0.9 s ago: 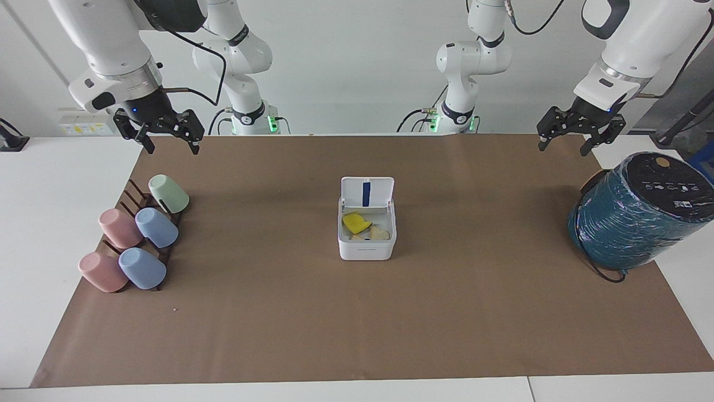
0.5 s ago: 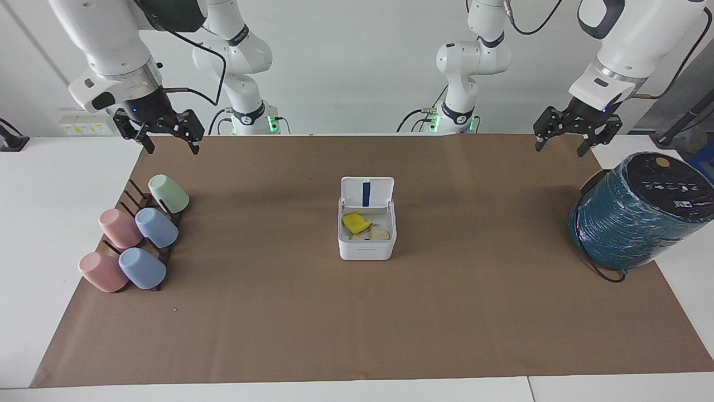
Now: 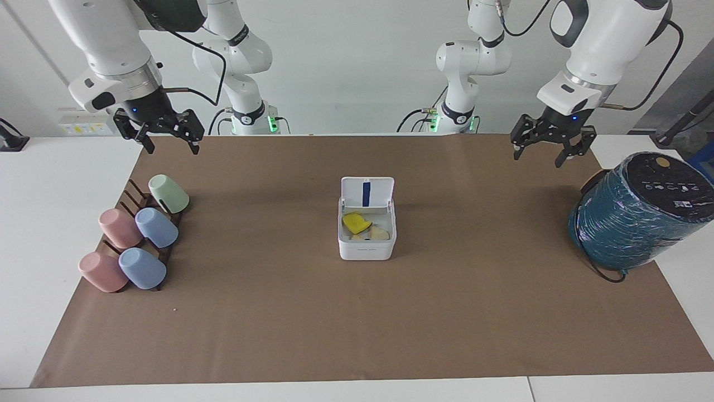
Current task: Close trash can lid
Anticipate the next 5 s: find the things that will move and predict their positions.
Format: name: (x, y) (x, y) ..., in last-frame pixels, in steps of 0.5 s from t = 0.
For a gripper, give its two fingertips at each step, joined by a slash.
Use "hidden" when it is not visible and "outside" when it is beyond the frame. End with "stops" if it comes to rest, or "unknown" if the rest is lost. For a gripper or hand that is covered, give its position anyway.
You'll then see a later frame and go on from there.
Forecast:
white trash can lid: (367, 192) (367, 192) (367, 192) (367, 192) (367, 198) (367, 207) (367, 215) stops
robot's left gripper: (518, 157)/(557, 164) (469, 165)/(479, 167) (419, 163)/(419, 163) (377, 173)/(377, 173) (363, 188)/(363, 188) (376, 211)/(376, 211) (371, 225)/(371, 225) (369, 231)/(369, 231) (365, 232)/(365, 233) (374, 212)/(375, 212) (424, 199)/(439, 200)

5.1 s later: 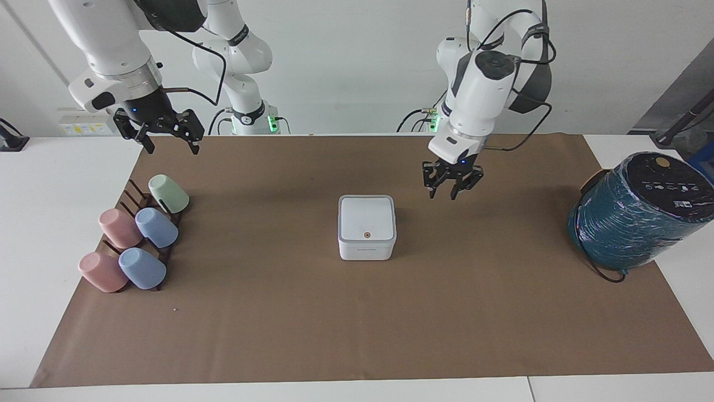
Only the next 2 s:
robot's left gripper: (433, 197)/(452, 198) (489, 176)/(525, 179) (533, 158)/(570, 160) (549, 145)/(588, 147) (545, 145)/(583, 147)

